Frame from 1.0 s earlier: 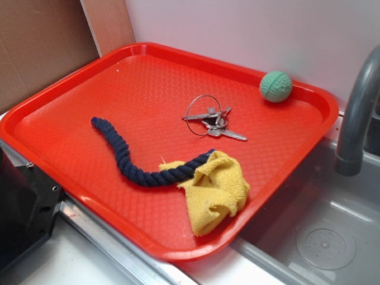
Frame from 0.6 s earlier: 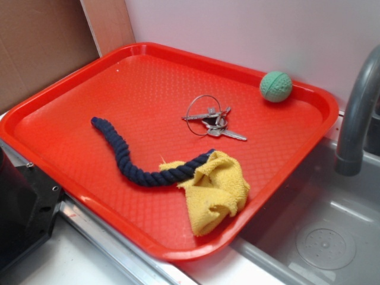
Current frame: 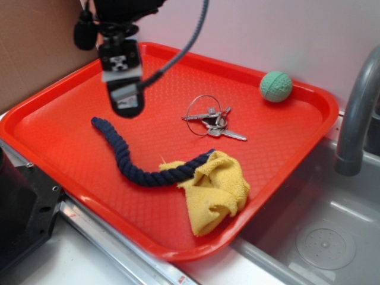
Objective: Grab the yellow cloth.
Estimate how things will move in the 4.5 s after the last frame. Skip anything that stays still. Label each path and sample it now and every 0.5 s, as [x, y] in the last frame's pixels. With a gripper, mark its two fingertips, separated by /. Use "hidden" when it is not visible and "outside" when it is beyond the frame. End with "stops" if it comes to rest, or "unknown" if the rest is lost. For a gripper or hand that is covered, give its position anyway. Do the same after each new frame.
yellow cloth: [214, 190] [214, 190] [214, 190] [214, 190] [215, 193] [204, 194] [194, 189] [181, 144] [128, 38] [95, 21]
dark blue rope: [144, 161] [144, 161] [144, 161] [144, 161] [144, 161] [144, 161] [141, 162] [137, 159] [148, 162] [148, 162]
robot's right gripper: [137, 72]/[142, 101] [145, 78]/[140, 107] [224, 110]/[207, 153] [251, 157]/[211, 199] [254, 184]/[218, 220] [238, 196]/[209, 224] [215, 183]/[202, 196] [202, 157]/[193, 167] [157, 28]/[156, 37] outside

